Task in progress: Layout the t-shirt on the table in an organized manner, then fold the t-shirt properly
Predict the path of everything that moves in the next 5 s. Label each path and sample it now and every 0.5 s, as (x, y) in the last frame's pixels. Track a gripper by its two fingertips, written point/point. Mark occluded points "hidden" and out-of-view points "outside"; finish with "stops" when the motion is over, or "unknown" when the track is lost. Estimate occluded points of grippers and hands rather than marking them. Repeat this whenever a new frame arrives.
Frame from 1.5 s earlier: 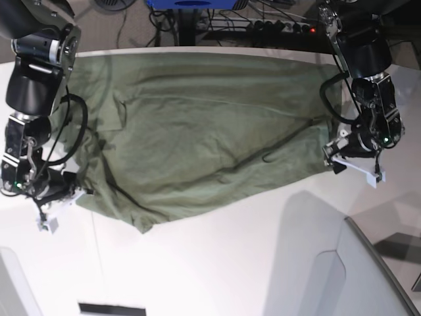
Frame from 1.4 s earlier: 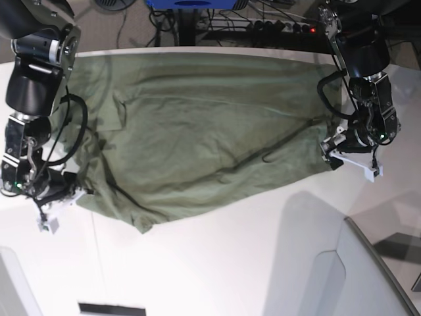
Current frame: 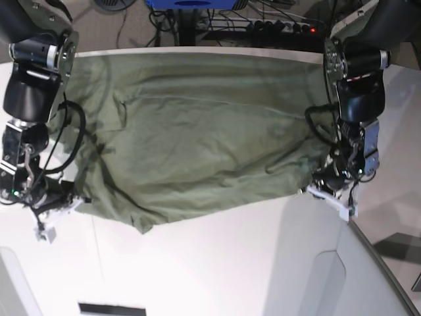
robot's left gripper: (317, 194)/(317, 194) (322, 227)/(321, 227) (328, 231)/(327, 231) (329, 229)/(329, 229) (329, 223)/(328, 223) (330, 219)/(329, 219) (338, 209)/(337, 209) (334, 210)/(333, 210) stops
robot's right gripper: (78, 206)/(78, 206) (74, 217)/(73, 217) (65, 222)/(64, 222) (59, 233)/(59, 234) (68, 230)/(67, 230) (64, 225)/(63, 225) (54, 222)/(54, 223) (71, 225)/(57, 224) (65, 198)/(50, 196) (62, 194)/(62, 194) (66, 203)/(66, 203)

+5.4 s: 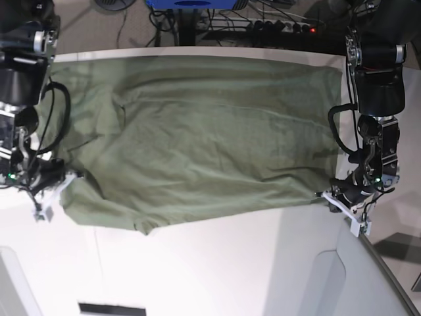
green t-shirt: (183, 136) (184, 136) (183, 136) (183, 136) (183, 136) (181, 137) (181, 136) (180, 122) (179, 115) stops
robot's left gripper: (333, 208)/(333, 208) (333, 208)/(332, 208) (333, 207)/(332, 207) (333, 209)/(332, 209) (333, 208)/(332, 208) (335, 213)/(334, 213) (335, 211)/(335, 211) (348, 179)/(347, 179) (333, 160)/(332, 160) stops
robot's right gripper: (69, 184)/(69, 184) (75, 186)/(55, 183) (76, 209)/(56, 203) (74, 199)/(56, 193) (67, 200)/(61, 198) (67, 220)/(66, 220) (70, 210)/(69, 210) (51, 185)/(51, 185) (66, 172)/(48, 172) (73, 177)/(54, 178) (64, 176)/(63, 176)

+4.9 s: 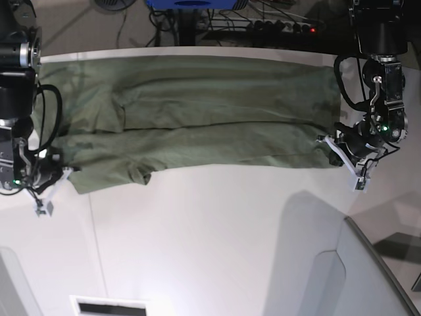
green t-shirt: (179, 115) (178, 126) (178, 138) (175, 138) (172, 140) (172, 138) (173, 134) (174, 130) (175, 127) (177, 124) (178, 122)
robot's left gripper: (334, 162)/(333, 162) (335, 171)/(334, 171) (335, 208)/(335, 208) (333, 207)/(332, 207) (336, 208)/(335, 208) (335, 210)/(334, 210) (337, 215)/(336, 215) (340, 179)/(339, 179) (342, 158)/(341, 157) (341, 163)/(341, 163) (336, 163)/(335, 163)
robot's right gripper: (65, 176)/(63, 176) (62, 192)/(61, 192) (51, 237)/(50, 237) (58, 231)/(57, 231) (74, 247)/(73, 247) (76, 213)/(75, 214) (64, 220)/(63, 220) (54, 201)/(53, 201) (51, 177)/(50, 177) (53, 181)/(52, 181) (54, 166)/(53, 166)

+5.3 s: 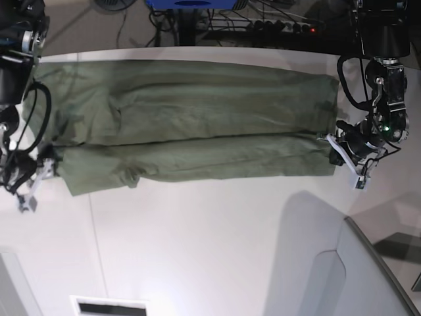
green t-shirt: (178, 122) (178, 122) (177, 123) (177, 123) (176, 123) (181, 121) (183, 120) (184, 119) stops
robot's left gripper: (334, 161)/(333, 161) (334, 162)/(333, 162) (334, 163)/(333, 162) (334, 162)/(333, 162) (335, 162)/(334, 162) (335, 162)/(334, 162) (335, 161)/(334, 161) (332, 167)/(331, 166) (334, 147)/(334, 147) (346, 156)/(345, 156) (346, 151)/(345, 151)
robot's right gripper: (60, 167)/(40, 169) (83, 195)/(64, 195) (84, 189)/(66, 188) (76, 208)/(75, 208) (76, 207)/(75, 207) (75, 155)/(74, 156) (83, 118)/(81, 118) (87, 110)/(86, 111) (86, 113)/(85, 114) (83, 120)/(82, 120) (60, 121)/(59, 121)

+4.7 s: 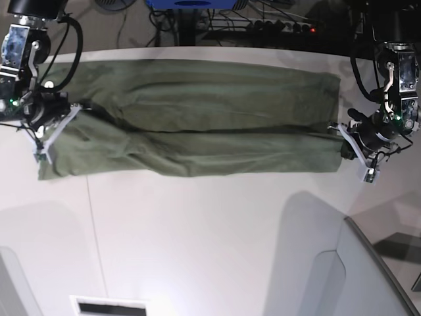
green t-shirt: (185, 118) (185, 115) (185, 115) (184, 115) (183, 116) (181, 117) (179, 120) stops
robot's left gripper: (346, 155)/(345, 155) (345, 151)/(344, 150) (342, 144)/(341, 144) (347, 176)/(322, 170) (328, 155)/(328, 155) (319, 155)/(319, 155) (322, 154)/(322, 154) (322, 156)/(322, 156) (364, 171)/(364, 171) (359, 124)/(340, 127) (335, 131)/(317, 134)
robot's right gripper: (72, 122)/(71, 122) (64, 114)/(63, 114) (76, 108)/(59, 108) (63, 178)/(47, 177) (54, 185)/(39, 182) (46, 186)/(46, 186) (37, 181)/(37, 181) (37, 188)/(26, 183) (25, 199)/(4, 190) (33, 153)/(13, 147) (33, 151)/(13, 145)

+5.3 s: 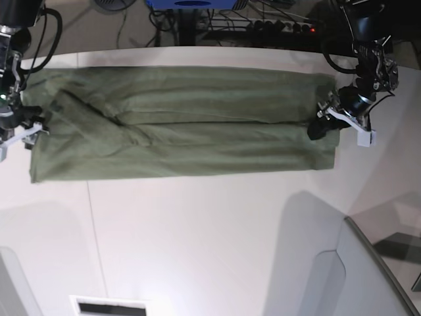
green t-shirt: (178, 122) (187, 129) (183, 131) (171, 130) (162, 129) stops
robot's left gripper: (325, 130)/(313, 133) (329, 149)/(327, 149) (315, 164)/(313, 164) (251, 156)/(249, 155) (216, 153)/(214, 152) (216, 151)/(214, 150) (205, 156)/(185, 139) (208, 183)/(181, 164) (347, 141)/(347, 141) (382, 139)/(382, 139) (380, 132)/(379, 132)
robot's right gripper: (34, 151)/(13, 145) (39, 152)/(18, 145) (39, 153)/(18, 147) (38, 153)/(17, 146) (38, 153)/(17, 146) (38, 153)/(17, 147) (38, 153)/(18, 146) (42, 158)/(21, 151) (169, 145)/(145, 153) (223, 97)/(197, 114) (230, 99)/(207, 114)

